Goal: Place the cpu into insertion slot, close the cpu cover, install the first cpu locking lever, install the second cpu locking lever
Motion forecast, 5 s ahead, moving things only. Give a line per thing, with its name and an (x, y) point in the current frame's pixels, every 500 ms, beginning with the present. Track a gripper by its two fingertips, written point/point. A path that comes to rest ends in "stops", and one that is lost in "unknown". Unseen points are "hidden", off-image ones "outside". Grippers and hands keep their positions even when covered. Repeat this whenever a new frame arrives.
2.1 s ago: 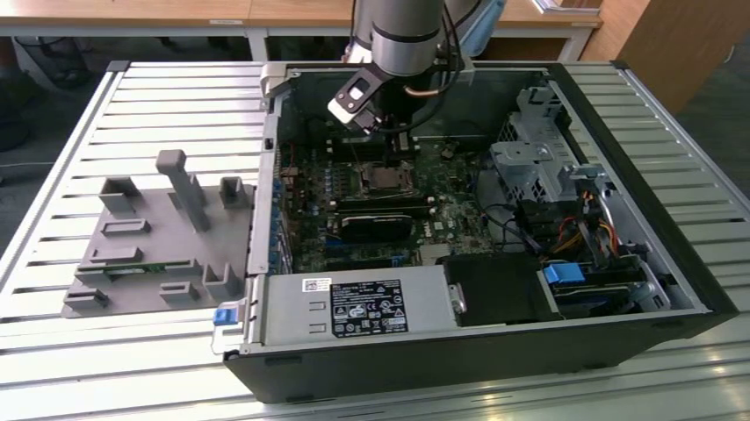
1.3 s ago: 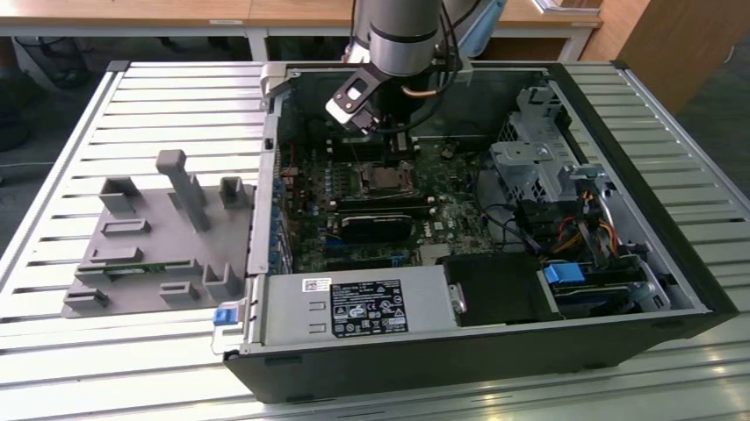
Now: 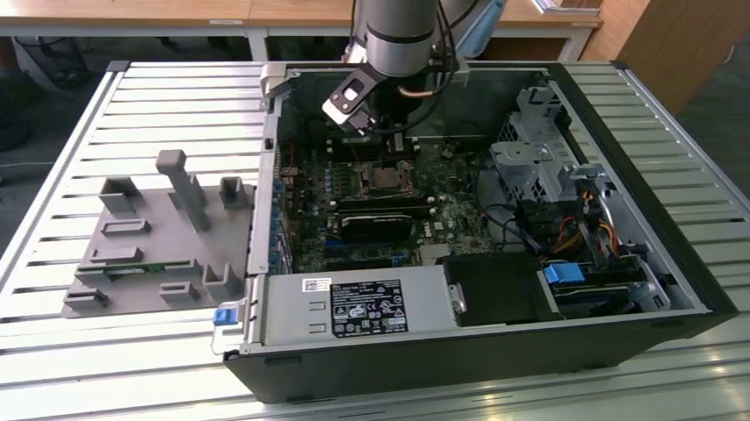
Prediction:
gripper: (390, 169)/(389, 166) (388, 170)/(388, 167) (385, 172)/(385, 169) (381, 174)/(380, 170) (377, 175)/(376, 172) (375, 178)/(374, 175) (375, 180)/(374, 176) (374, 181)/(374, 177) (377, 181)/(377, 178) stops

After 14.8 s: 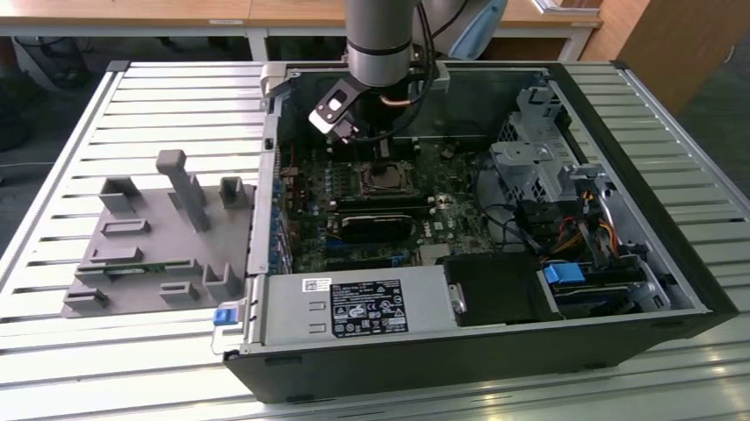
gripper: (380, 174)/(379, 171) (379, 174)/(378, 171) (378, 174)/(378, 170) (378, 173)/(378, 170) (378, 174)/(378, 171) (381, 175)/(380, 172) (384, 175)/(383, 172) (385, 175)/(384, 172) (385, 172)/(384, 169) (386, 165)/(385, 161) (387, 154)/(386, 151)

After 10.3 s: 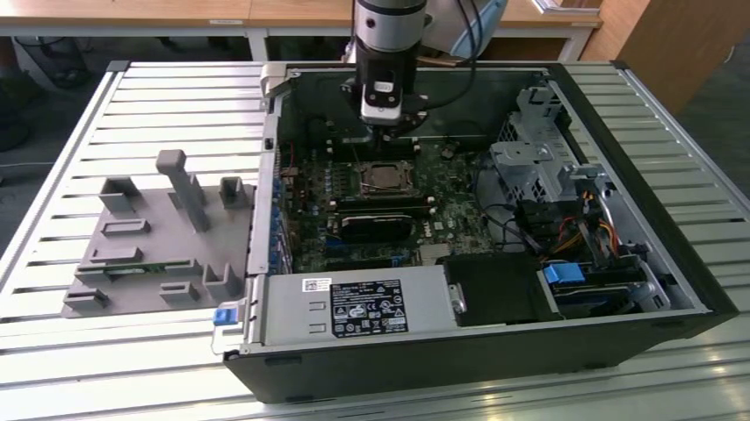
gripper: (383, 150)/(379, 148) (382, 150)/(378, 149) (381, 150)/(377, 149) (381, 150)/(377, 149) (380, 150)/(376, 149) (380, 150)/(375, 149) (379, 150)/(375, 149) (378, 150)/(374, 150) (376, 150)/(375, 150) (368, 150)/(368, 150) (360, 150)/(359, 150)

